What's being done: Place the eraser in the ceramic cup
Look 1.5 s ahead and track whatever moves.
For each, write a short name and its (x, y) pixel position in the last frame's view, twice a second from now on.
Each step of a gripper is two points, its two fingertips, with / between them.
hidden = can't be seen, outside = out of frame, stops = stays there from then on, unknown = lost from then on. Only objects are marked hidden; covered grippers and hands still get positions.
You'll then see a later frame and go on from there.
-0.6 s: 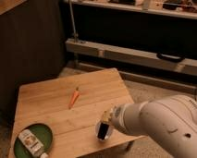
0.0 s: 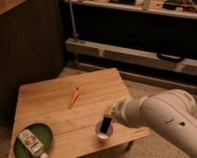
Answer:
robot's right gripper: (109, 116)/(108, 115) (109, 115)/(107, 114) (112, 117)/(98, 109) (118, 120)/(95, 107)

